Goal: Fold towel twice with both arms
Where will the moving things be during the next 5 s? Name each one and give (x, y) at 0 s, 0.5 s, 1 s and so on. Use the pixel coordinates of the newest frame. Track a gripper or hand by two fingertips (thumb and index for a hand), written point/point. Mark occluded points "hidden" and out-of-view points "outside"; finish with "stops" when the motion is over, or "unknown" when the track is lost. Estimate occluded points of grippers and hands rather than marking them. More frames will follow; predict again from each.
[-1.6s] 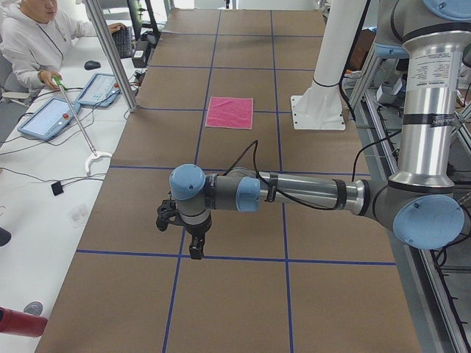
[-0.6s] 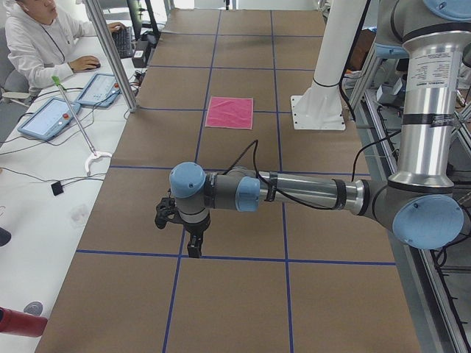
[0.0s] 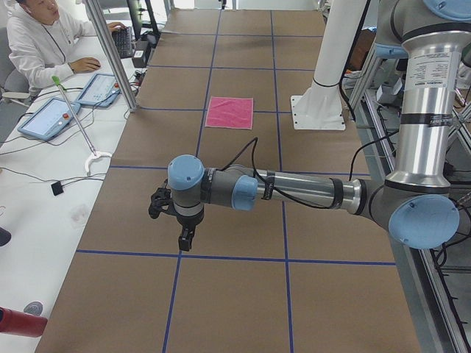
robot's left gripper: (188, 247)/(196, 222) (175, 242)/(187, 218) (167, 229)/(182, 207) (176, 198)/(186, 178) (189, 171)/(193, 151) (203, 145)/(204, 127) (214, 133)/(214, 116) (219, 130)/(218, 114) stops
robot's right gripper: (224, 10)/(221, 3) (222, 10)/(219, 2) (217, 17)/(215, 10) (217, 30)/(217, 25) (220, 42)/(223, 38) (226, 56)/(230, 53) (234, 72)/(240, 70) (242, 86)/(249, 85) (246, 94)/(252, 93) (249, 97)/(255, 96) (250, 99)/(255, 97)

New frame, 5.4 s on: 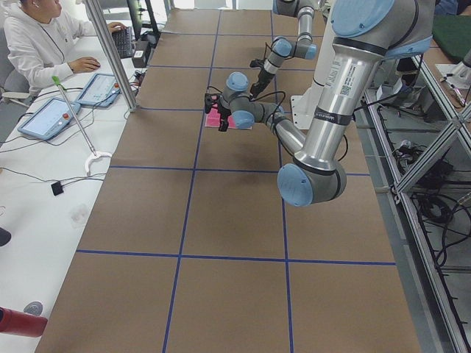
robot's left gripper: (220, 130)/(219, 114) (220, 130)/(219, 114) (220, 131)/(219, 115) (220, 130)/(219, 114) (227, 127)/(222, 111) (234, 125)/(225, 110) (244, 126)/(235, 113) (250, 128)/(244, 119) (253, 129)/(247, 120) stops
robot's right gripper: (250, 100)/(254, 98) (250, 100)/(252, 99) (251, 100)/(252, 99) (248, 97)/(248, 97) (244, 92)/(244, 92) stops

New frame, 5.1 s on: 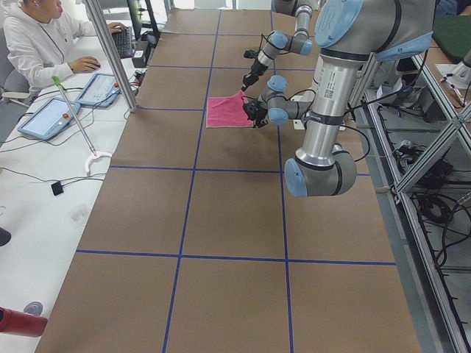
hand on the left: (96, 68)/(101, 64) (98, 63)/(103, 60) (99, 58)/(105, 56) (101, 54)/(107, 51) (96, 54)/(102, 51) (92, 56)/(97, 53) (94, 63)/(99, 60) (95, 68)/(100, 64) stops
robot's left gripper: (254, 128)/(249, 120) (253, 127)/(248, 120) (252, 128)/(247, 120) (251, 127)/(247, 121) (250, 126)/(247, 121) (251, 127)/(246, 119) (251, 128)/(247, 120) (251, 127)/(248, 122) (250, 126)/(248, 123) (249, 123)/(248, 122) (250, 111)/(250, 111)

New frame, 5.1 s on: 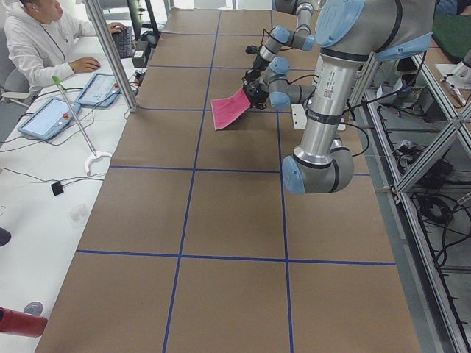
robot's left gripper: (251, 108)/(251, 107) (252, 103)/(251, 103) (243, 105)/(243, 105) (237, 109)/(237, 108) (229, 109)/(229, 108) (224, 111)/(224, 111) (224, 113)/(224, 113) (233, 105)/(233, 105) (245, 104)/(244, 104) (252, 108)/(251, 107) (254, 109)/(254, 109)
robot's right gripper: (244, 87)/(244, 87) (249, 81)/(250, 81) (244, 79)/(244, 79) (232, 79)/(232, 79) (225, 78)/(225, 78) (220, 84)/(220, 84) (219, 85)/(220, 85) (229, 85)/(229, 85) (242, 86)/(242, 86) (246, 86)/(246, 86) (247, 87)/(247, 87)

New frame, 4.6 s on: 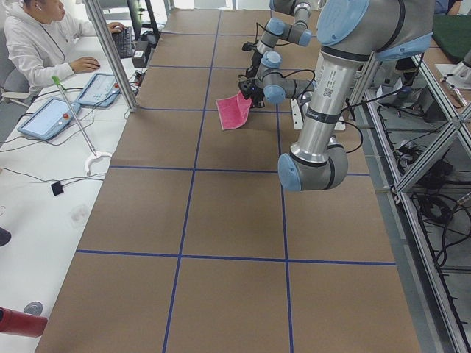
robot's left gripper: (252, 108)/(252, 108) (255, 109)/(254, 109) (255, 110)/(255, 110) (253, 111)/(253, 110) (246, 116)/(246, 115) (242, 117)/(242, 117) (239, 119)/(239, 119) (234, 120)/(234, 120) (231, 120)/(231, 120) (230, 124)/(227, 118) (228, 125)/(223, 111)
robot's right gripper: (246, 86)/(247, 86) (247, 87)/(247, 87) (246, 87)/(246, 87) (241, 86)/(241, 86) (236, 88)/(237, 88) (234, 87)/(234, 87) (232, 87)/(232, 87) (230, 88)/(230, 88) (228, 90)/(228, 90) (226, 89)/(227, 88) (219, 85)/(224, 83)

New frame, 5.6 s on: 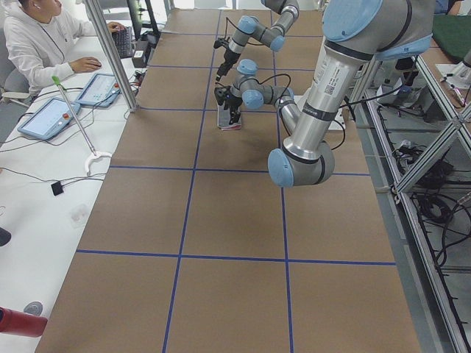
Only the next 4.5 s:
robot's left gripper: (230, 124)/(225, 111) (235, 127)/(232, 113) (239, 132)/(236, 118) (235, 132)/(232, 120) (235, 130)/(232, 120) (238, 129)/(235, 119) (240, 128)/(236, 120) (241, 128)/(237, 121) stops
robot's right gripper: (217, 81)/(224, 76) (216, 72)/(221, 65) (217, 70)/(220, 63) (213, 62)/(216, 55) stops

